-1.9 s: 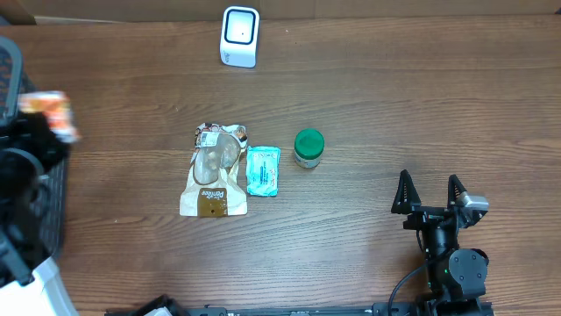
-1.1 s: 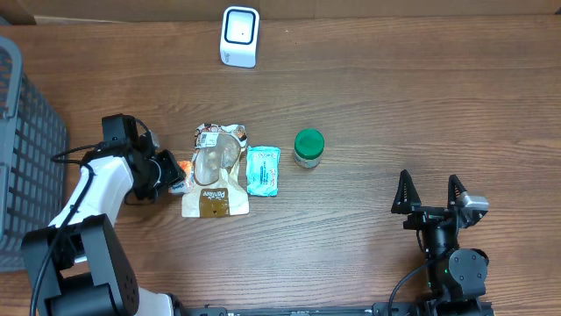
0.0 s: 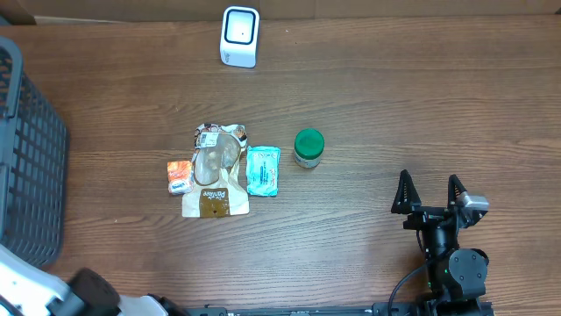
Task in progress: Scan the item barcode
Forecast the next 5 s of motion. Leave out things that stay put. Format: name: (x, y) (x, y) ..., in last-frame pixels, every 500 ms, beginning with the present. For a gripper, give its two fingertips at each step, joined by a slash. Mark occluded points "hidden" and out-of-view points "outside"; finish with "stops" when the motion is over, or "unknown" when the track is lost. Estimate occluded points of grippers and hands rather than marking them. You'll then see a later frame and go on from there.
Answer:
small teal tissue pack: hidden hidden hidden hidden hidden hidden (96, 66) (168, 136) (170, 147) stops
robot's left gripper: outside outside outside outside/(4, 180) outside outside (130, 95)/(131, 95) (176, 144)/(178, 144) (160, 153)/(200, 148) (109, 110)/(158, 100) (66, 131)/(110, 111)

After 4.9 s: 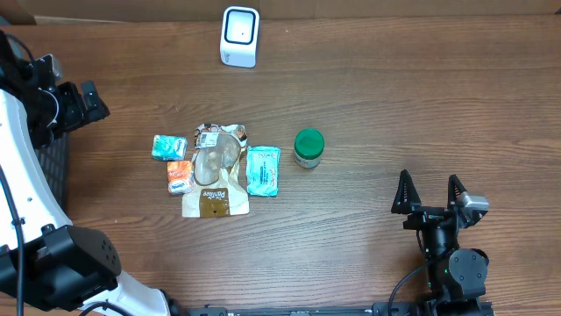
robot's right gripper: (404, 173)/(447, 175) (404, 173)/(447, 175) (404, 173)/(447, 175) (404, 173)/(447, 175) (404, 173)/(447, 175) (384, 181)/(425, 174) (367, 153)/(408, 145) (339, 108)/(374, 110) (314, 114)/(349, 110) (293, 125)/(330, 116) (294, 140)/(326, 134)

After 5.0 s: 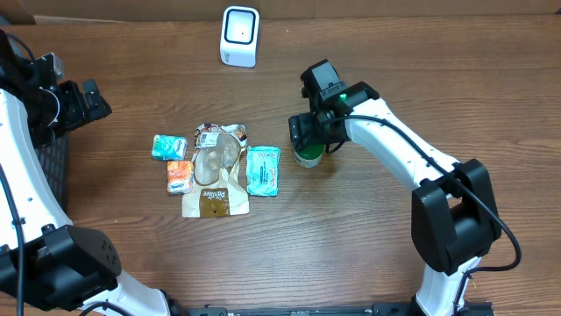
jar with green lid: (309, 148) (314, 152) (317, 158) (313, 159) (312, 160) (311, 158) (309, 152) (308, 152) (308, 151) (308, 129) (308, 93)
robot's right gripper: (294, 140)/(326, 134) (300, 148)/(323, 141) (308, 165)/(315, 143) (299, 171)/(302, 133) (293, 144)/(332, 139) (298, 157)/(325, 156) (298, 155)/(321, 140) (294, 156)/(325, 135) (298, 154)/(318, 141) (286, 123)/(303, 118) (323, 84)/(323, 79)

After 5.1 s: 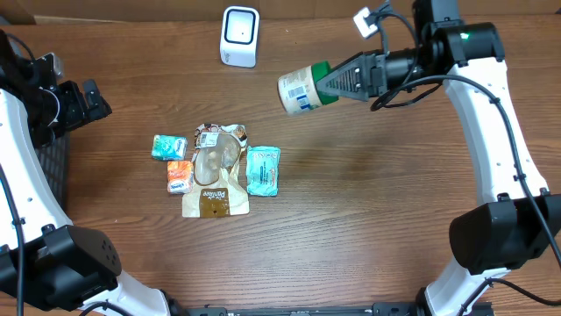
jar with green lid: (308, 88) (268, 64) (251, 10) (240, 10) (255, 15) (298, 28) (394, 118) (405, 138) stops
robot's right gripper: (319, 86)/(320, 81) (263, 68)/(284, 57) (244, 24)/(262, 6) (239, 35)/(243, 15) (236, 33)/(243, 12) (306, 50)/(330, 39) (392, 113)/(414, 114) (390, 129)/(429, 133) (339, 101)/(377, 103) (286, 133)/(319, 134) (267, 160)/(290, 165)

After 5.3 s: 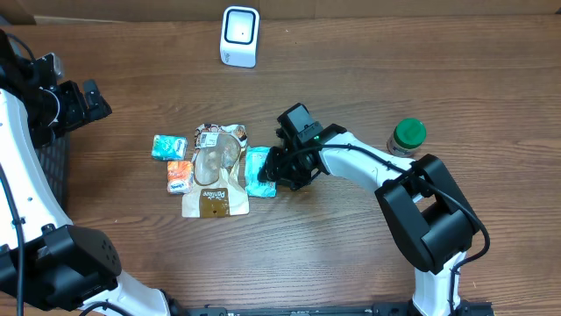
light blue wipes packet: (261, 172) (278, 172) (300, 162) (323, 151) (313, 159) (305, 165) (305, 166) (301, 167) (303, 136) (317, 134) (289, 73)
robot's right gripper: (262, 179)/(273, 181) (289, 176)/(289, 176) (338, 150)/(338, 150) (307, 170)/(322, 161) (279, 166)/(301, 154) (314, 156)/(335, 158) (312, 174)/(326, 178) (311, 177)/(312, 177) (320, 148)/(320, 148) (335, 147)/(335, 147) (313, 53)/(314, 53)

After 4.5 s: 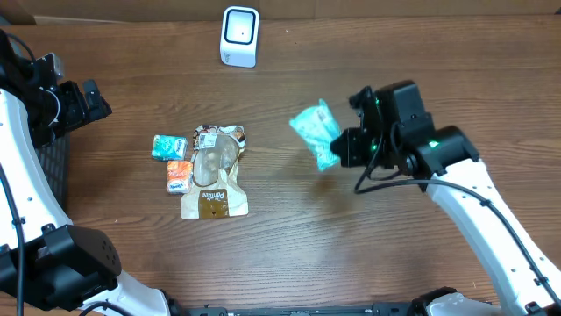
jar with green lid: hidden hidden (407, 138) (407, 138) (407, 138) (407, 138) (407, 138) hidden hidden hidden (418, 134)
light blue wipes packet: (317, 134) (289, 73) (260, 11) (257, 11) (249, 3) (243, 35) (335, 125) (383, 151) stops
robot's right gripper: (335, 147)/(335, 147) (313, 53)/(314, 53) (272, 15)/(272, 15) (268, 11)/(268, 11) (261, 5)/(261, 5) (267, 41)/(267, 41) (354, 147)/(354, 147) (394, 157)/(407, 160) (361, 126)/(397, 136) (245, 149)/(278, 149) (211, 177)/(235, 175)

